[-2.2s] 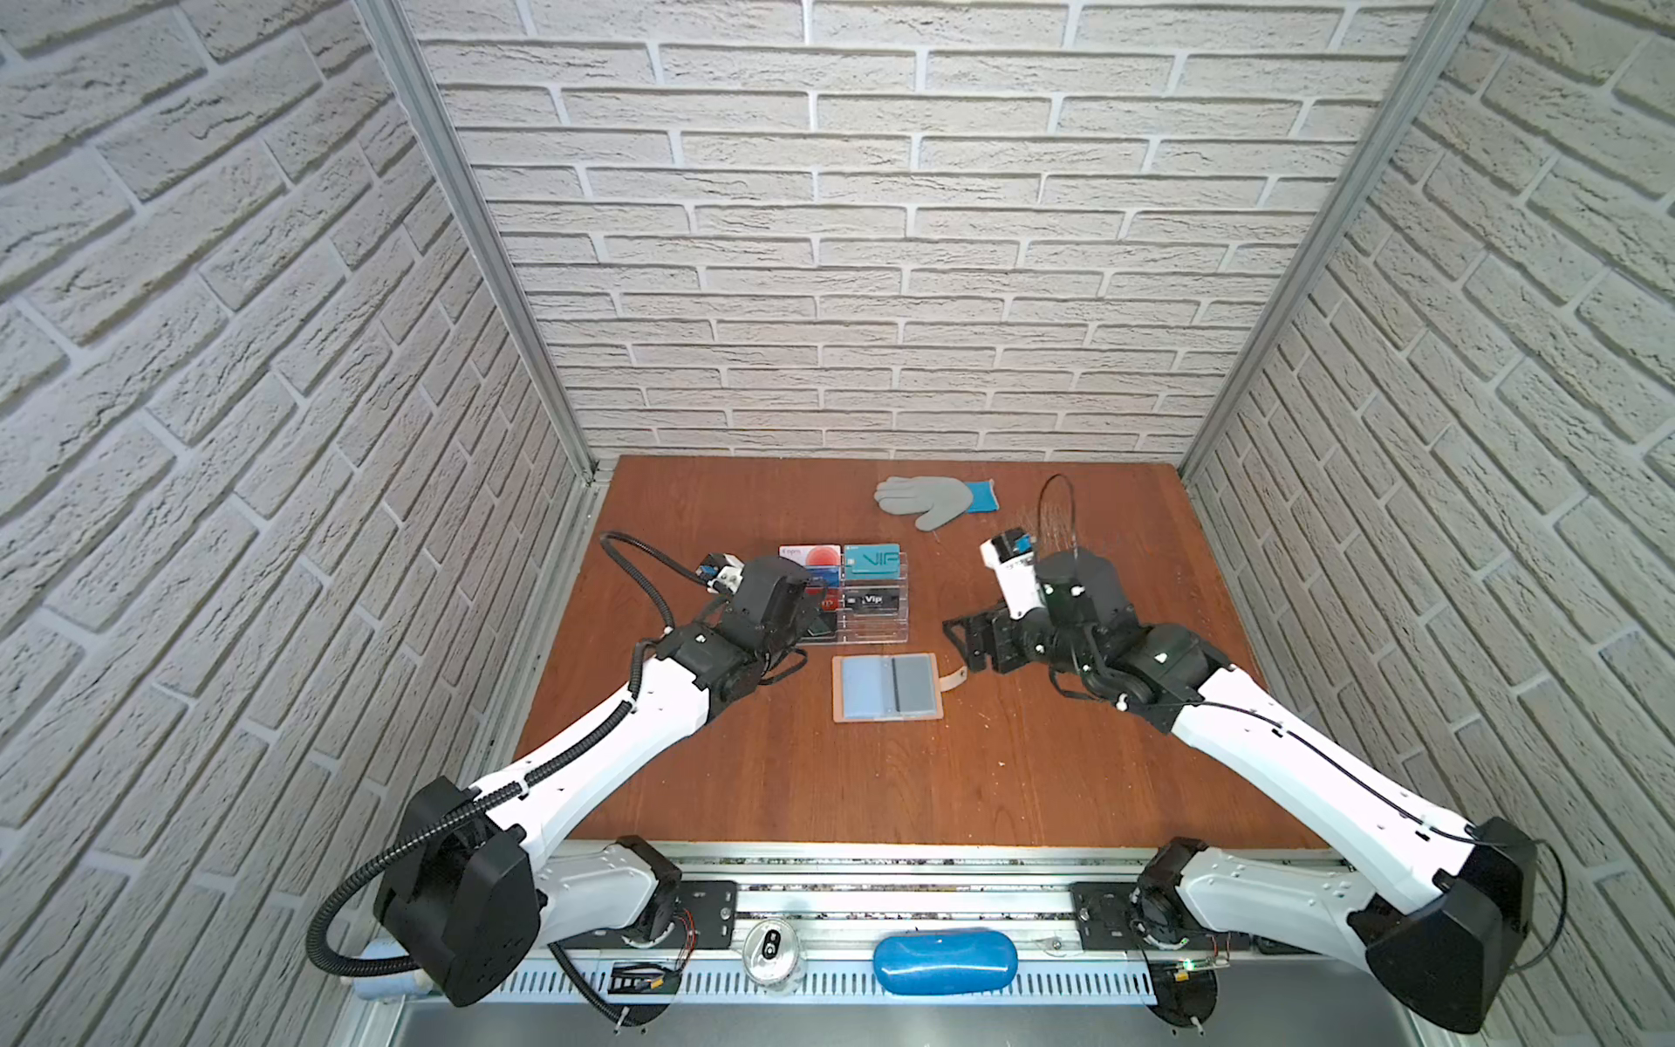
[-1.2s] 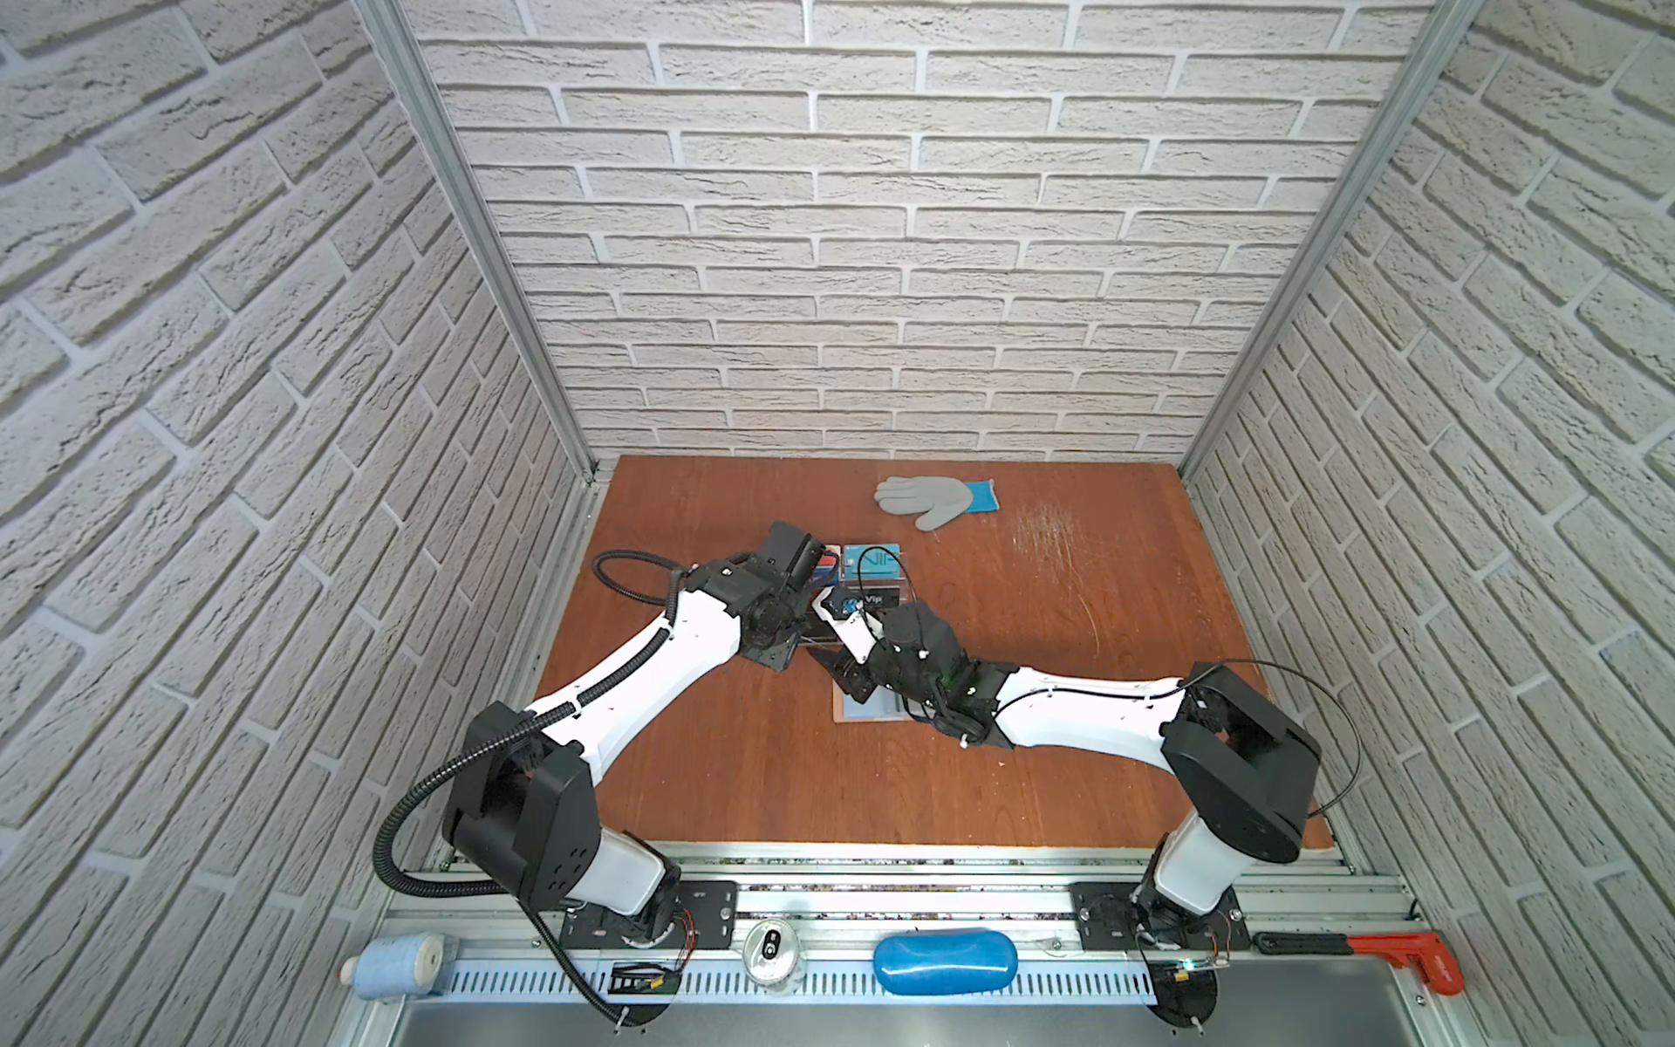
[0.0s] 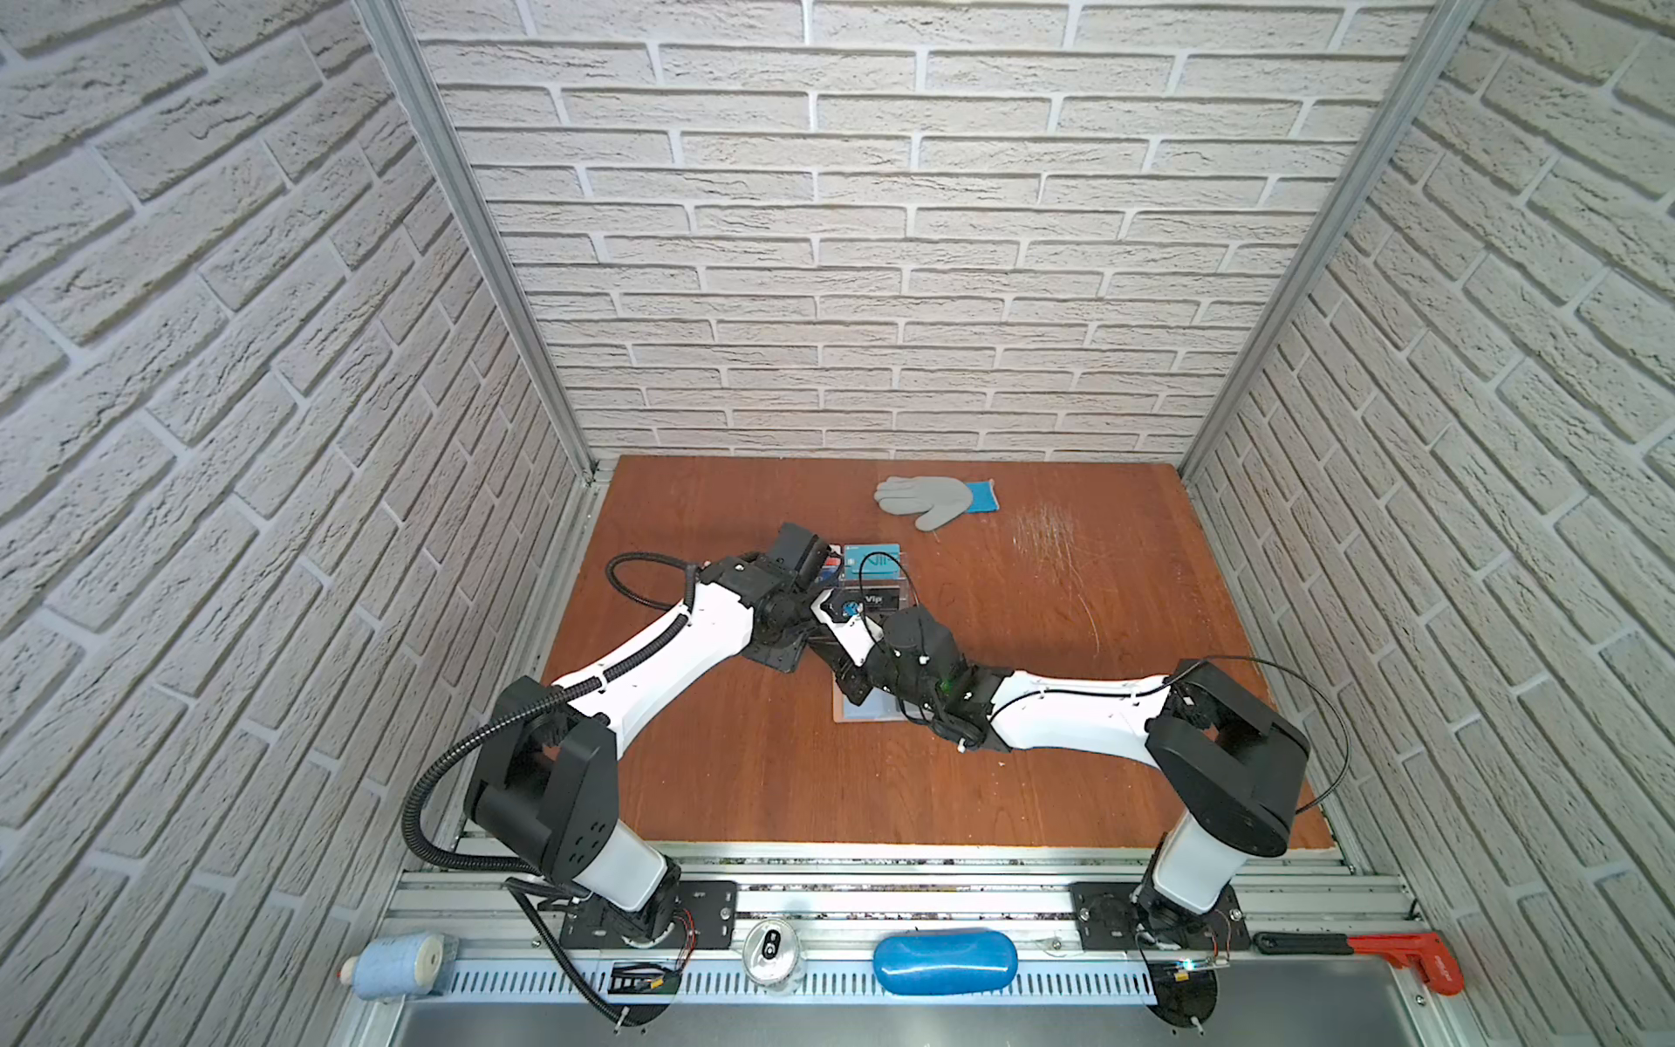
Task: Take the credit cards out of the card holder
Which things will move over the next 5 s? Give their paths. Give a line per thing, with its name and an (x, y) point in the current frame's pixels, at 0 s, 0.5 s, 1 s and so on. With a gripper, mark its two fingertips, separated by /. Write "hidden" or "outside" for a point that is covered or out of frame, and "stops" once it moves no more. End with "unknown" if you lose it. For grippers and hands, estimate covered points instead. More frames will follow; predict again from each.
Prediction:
black credit card: (814, 626) (812, 626) (808, 628) (803, 631) (844, 618) (873, 597) stops
left gripper: (809, 618)/(811, 626) (803, 614)/(811, 627) (793, 612)/(805, 627) (780, 610)/(796, 626) (760, 579)/(789, 588) (752, 561)/(792, 558) (747, 573)/(791, 565) (757, 579)/(798, 580) (771, 583)/(808, 595) (783, 586)/(817, 608) (785, 586)/(819, 610)
right gripper: (814, 636)/(819, 644) (812, 636)/(817, 642) (810, 635)/(815, 641) (809, 633)/(811, 641) (852, 617)/(853, 625) (883, 590)/(885, 598) stops

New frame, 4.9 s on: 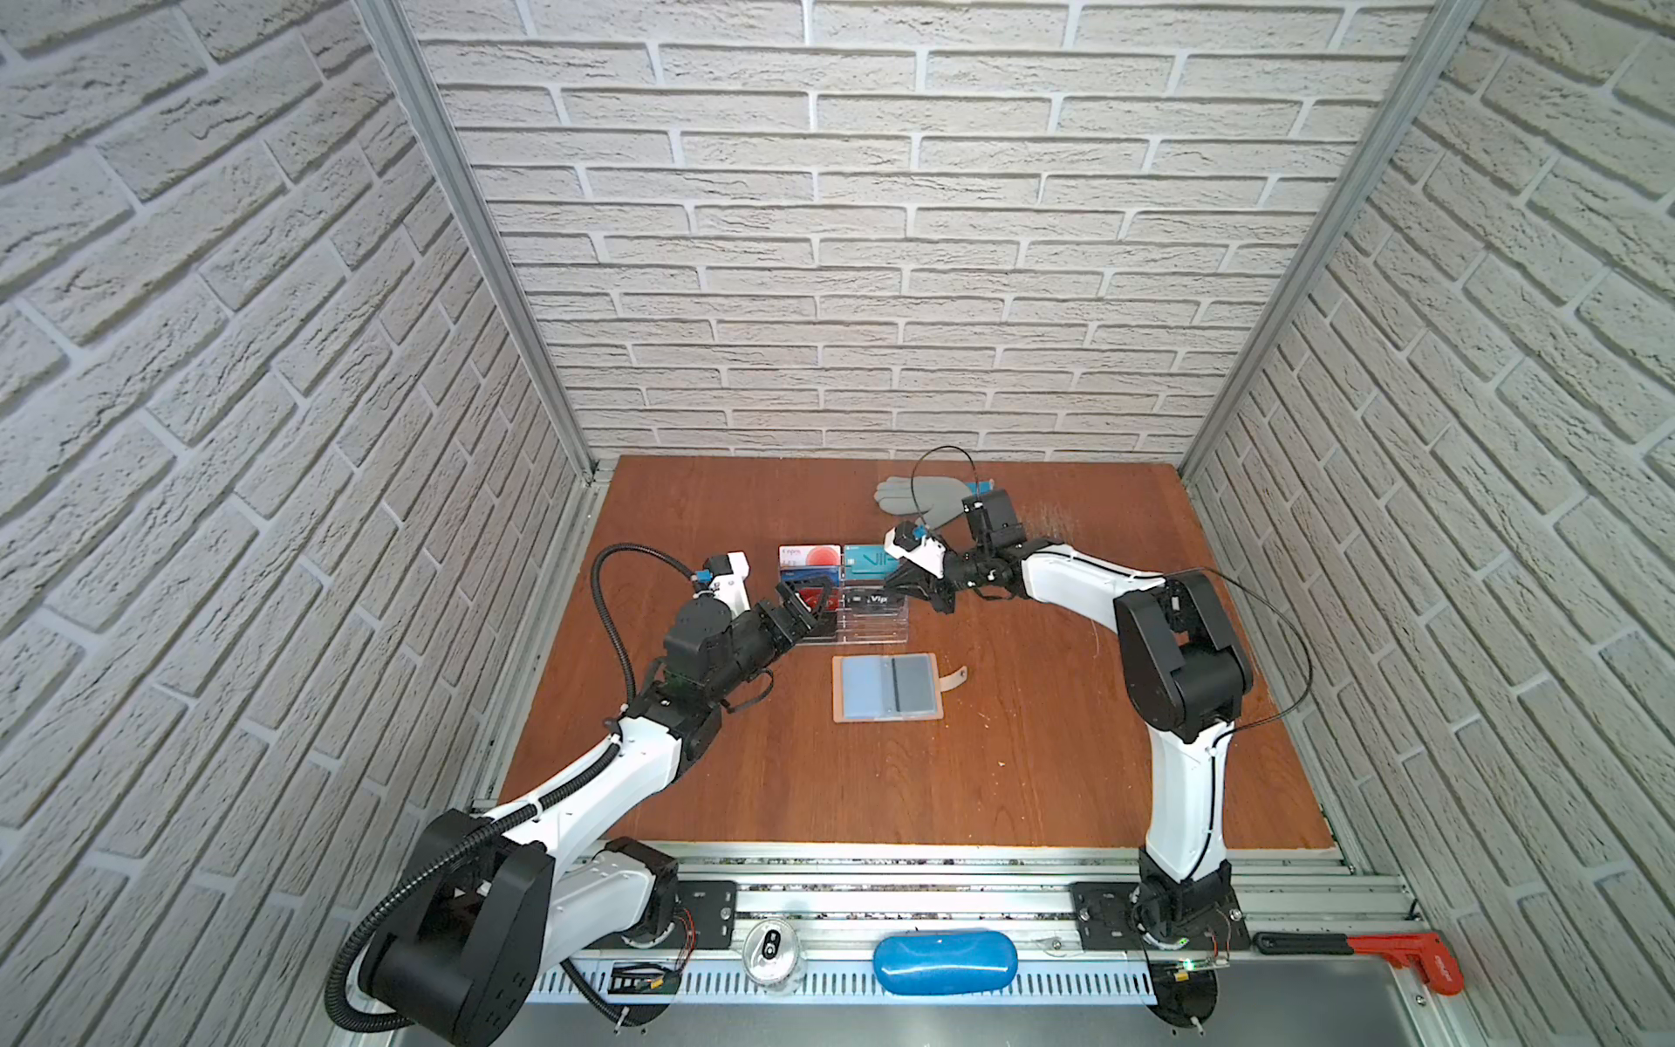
left gripper: (785, 586)/(819, 610) (785, 586)/(819, 611) (799, 593)/(833, 616) (817, 607)/(852, 614) (829, 628)/(866, 630) (841, 651)/(878, 656) (844, 658)/(881, 667) (849, 658)/(882, 668) (848, 651)/(880, 662) (843, 642)/(877, 653) (831, 641)/(865, 652)
right gripper: (885, 584)/(887, 589) (888, 581)/(893, 595) (899, 581)/(920, 604) (924, 558)/(954, 593) (936, 584)/(962, 620) (939, 639)/(956, 671) (921, 667)/(933, 694) (918, 676)/(928, 699) (915, 676)/(925, 695) (909, 673)/(919, 689) (906, 675)/(914, 686)

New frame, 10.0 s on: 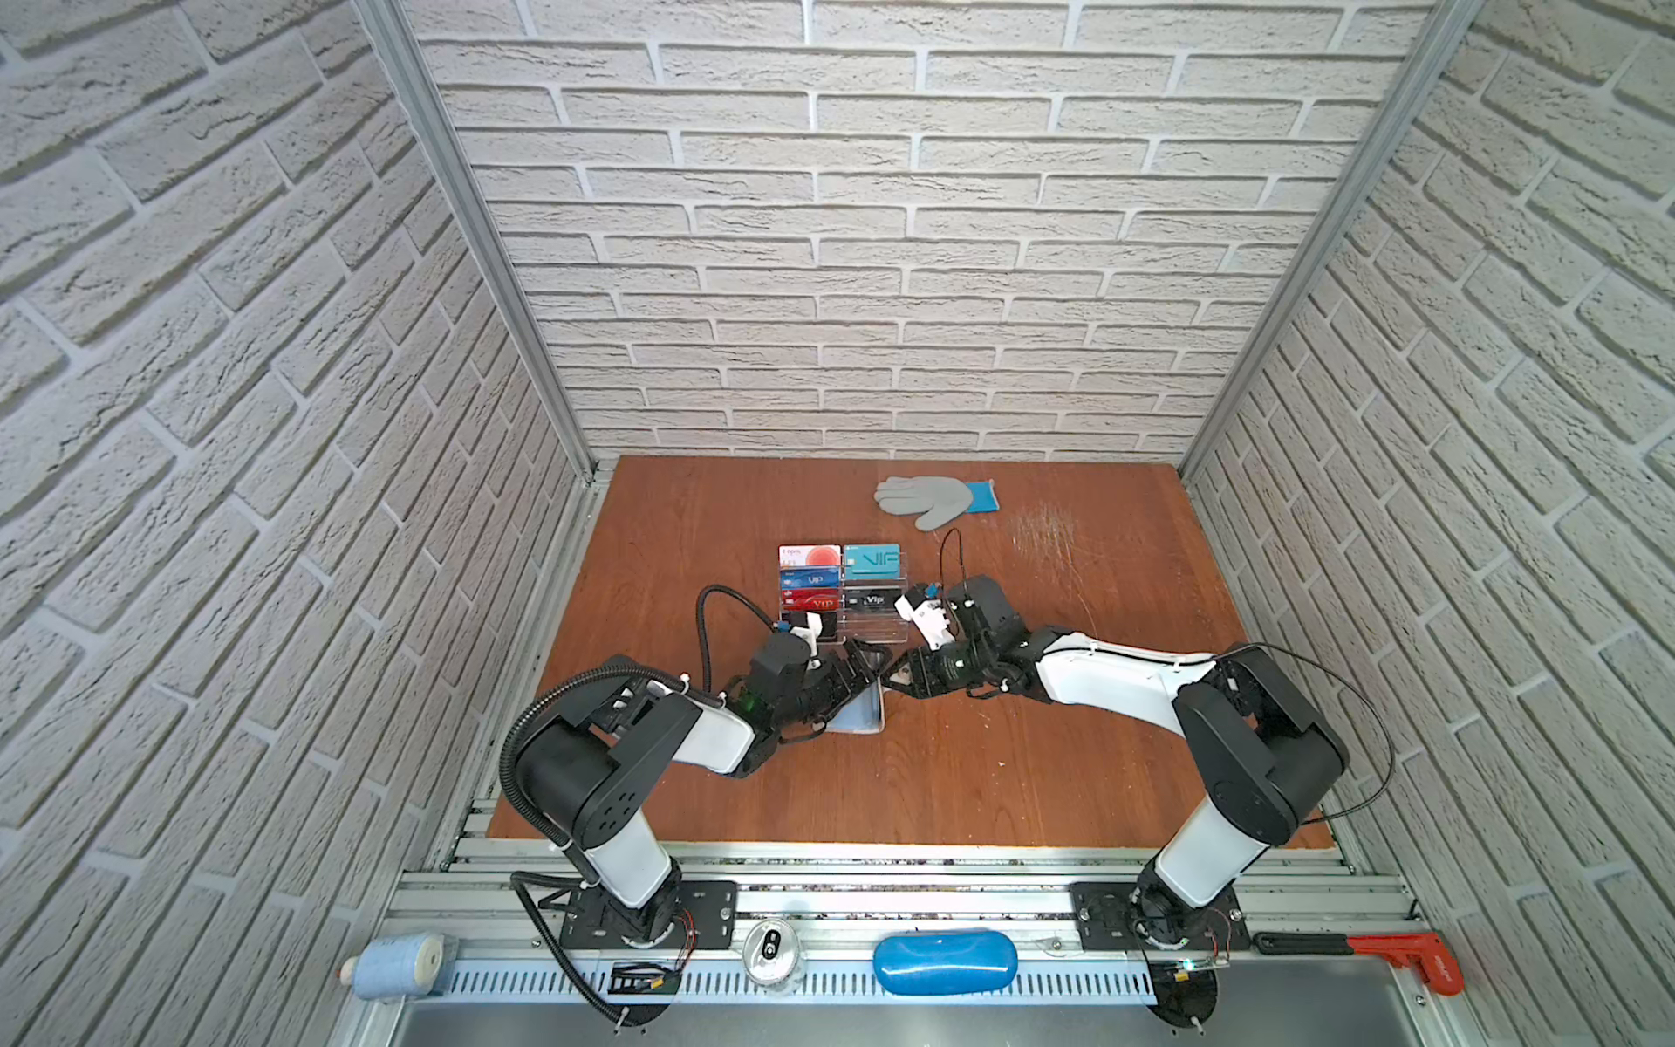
left gripper: (858, 639)/(890, 652) (857, 638)/(890, 651) (852, 635)/(887, 646) (845, 633)/(881, 641) (843, 633)/(877, 641) (840, 633)/(874, 641) (838, 633)/(872, 641) (827, 628)/(858, 639) (802, 632)/(835, 648) stops

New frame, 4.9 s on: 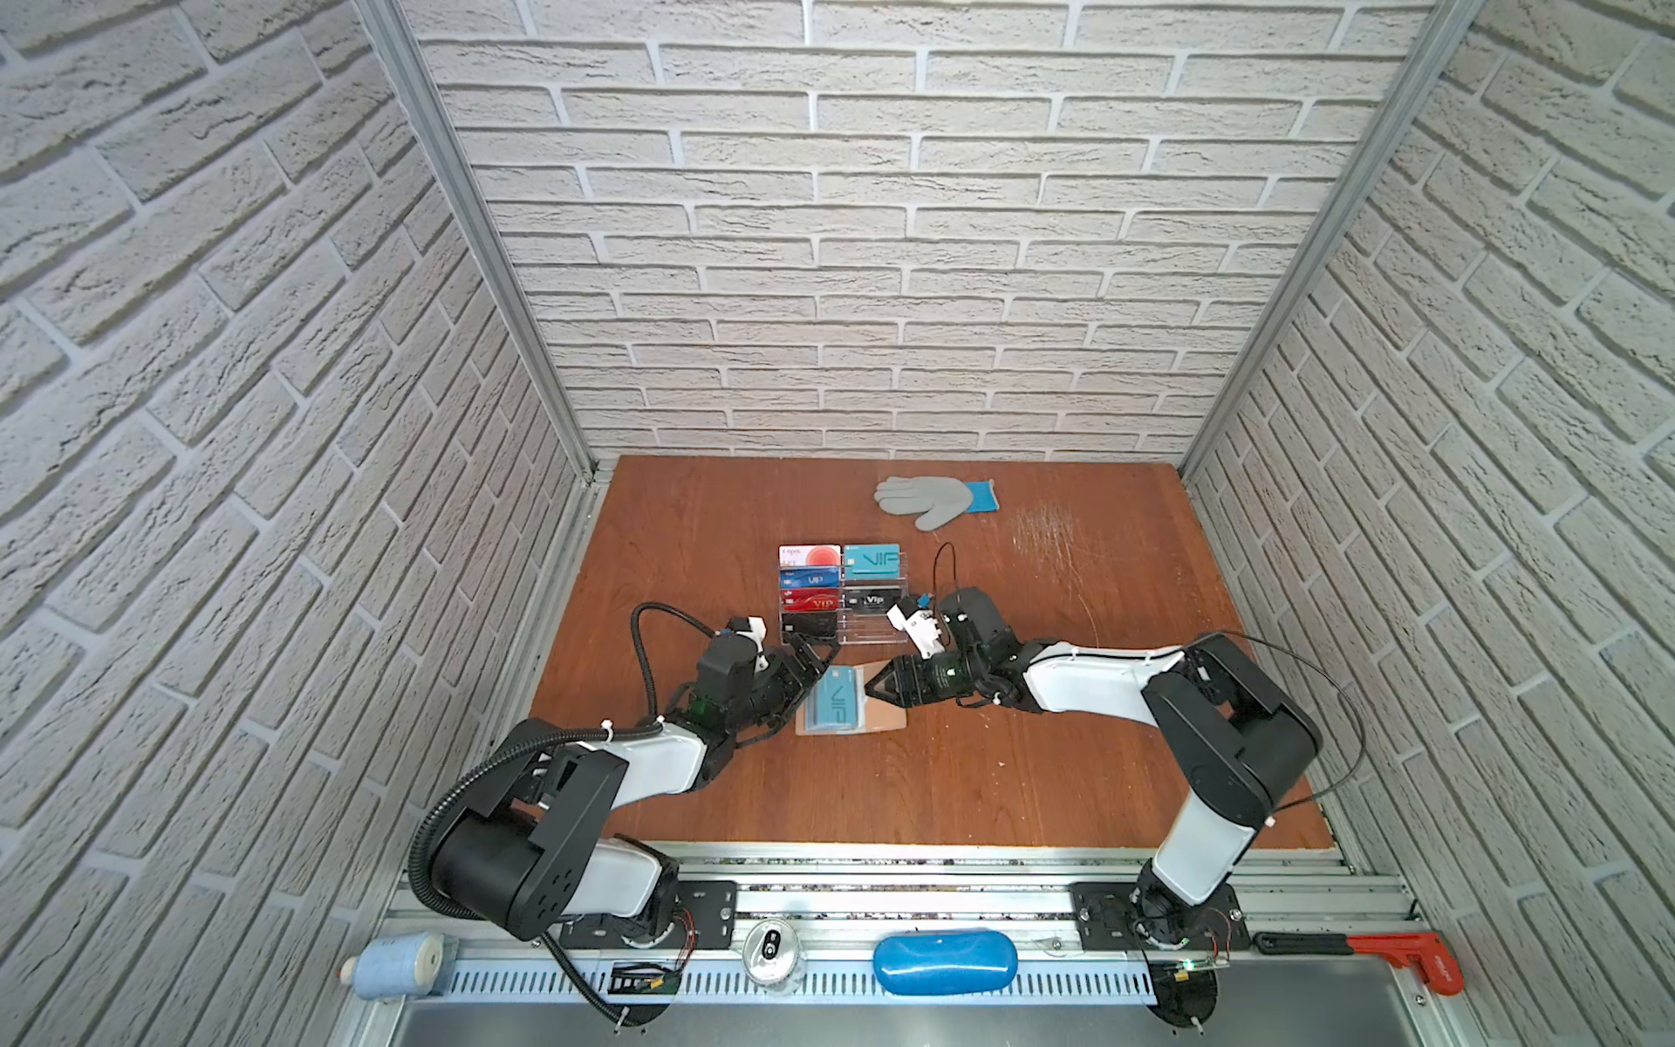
left gripper: (798, 636)/(830, 657) (798, 638)/(832, 657) (798, 638)/(832, 657) (798, 637)/(832, 657) (798, 636)/(832, 657) (798, 636)/(832, 655) (791, 627)/(823, 645) (788, 647)/(825, 663) (793, 650)/(829, 666) (831, 624)/(858, 644) (846, 607)/(872, 622)
right gripper: (866, 683)/(882, 699) (852, 687)/(866, 701) (845, 687)/(858, 699) (842, 684)/(853, 695) (838, 681)/(849, 692) (835, 683)/(846, 693) (830, 685)/(841, 698) (827, 686)/(837, 699) (828, 686)/(838, 699) (840, 690)/(853, 706) (875, 681)/(886, 694)

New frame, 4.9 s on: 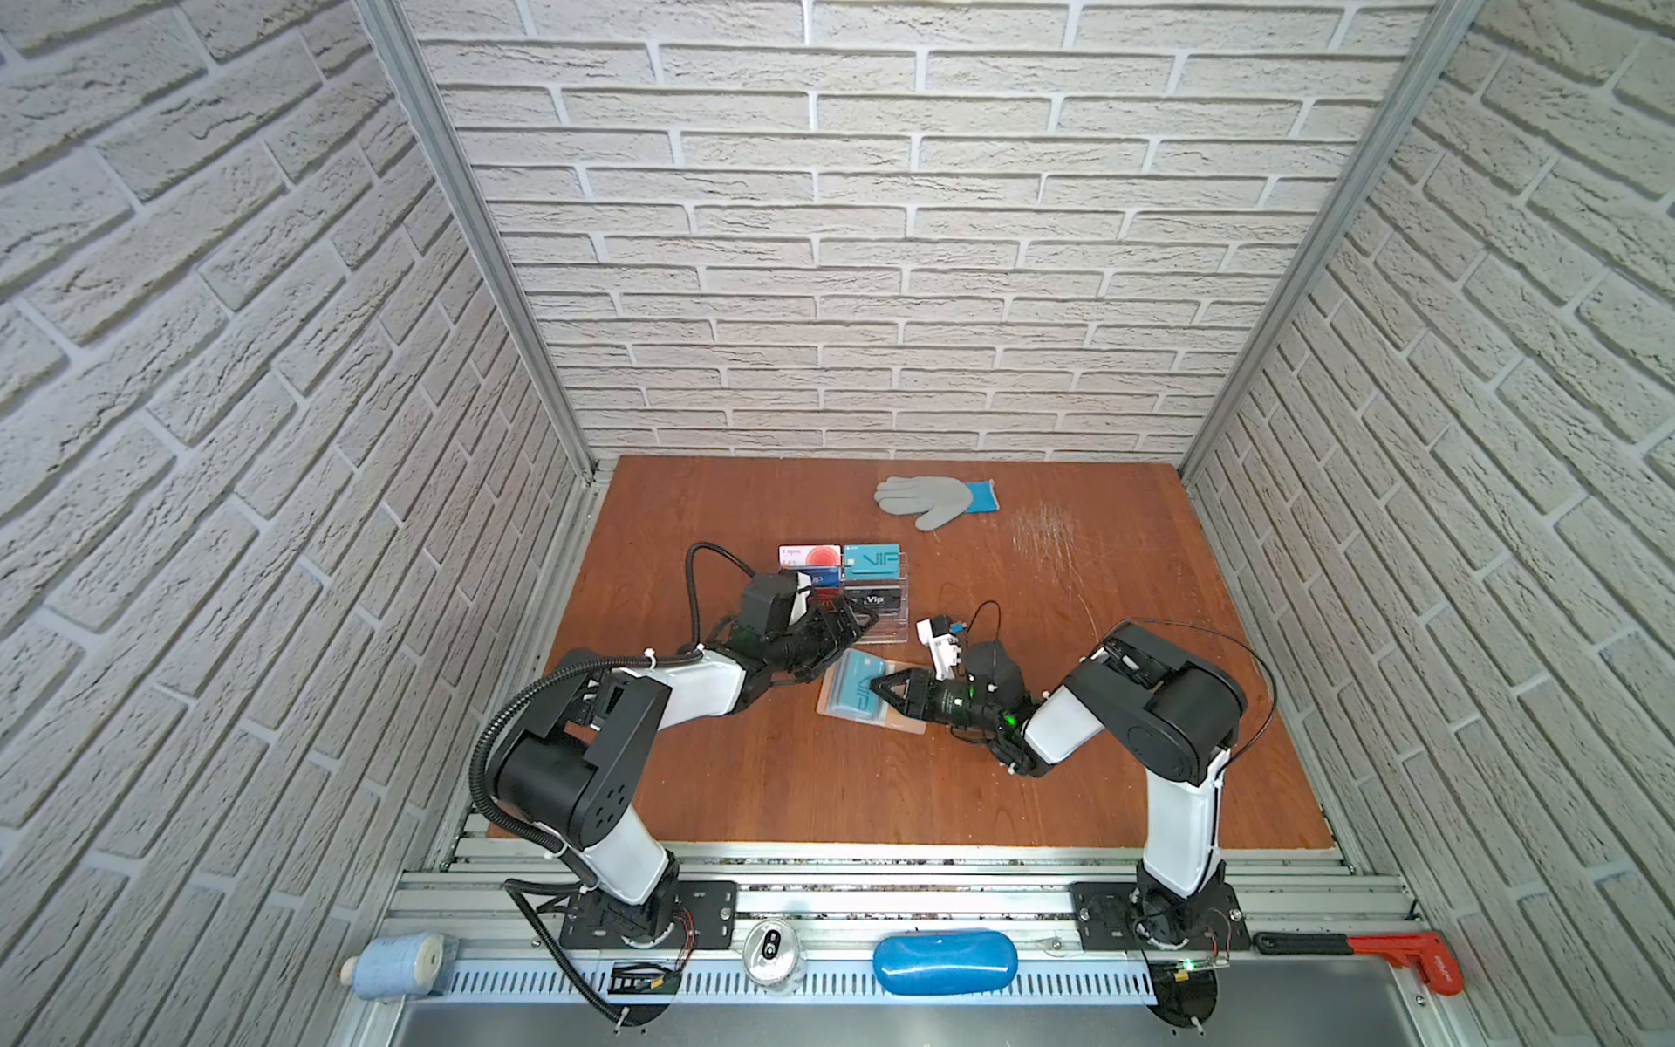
left gripper: (851, 605)/(877, 618) (835, 615)/(858, 633) (853, 631)/(879, 652) stops

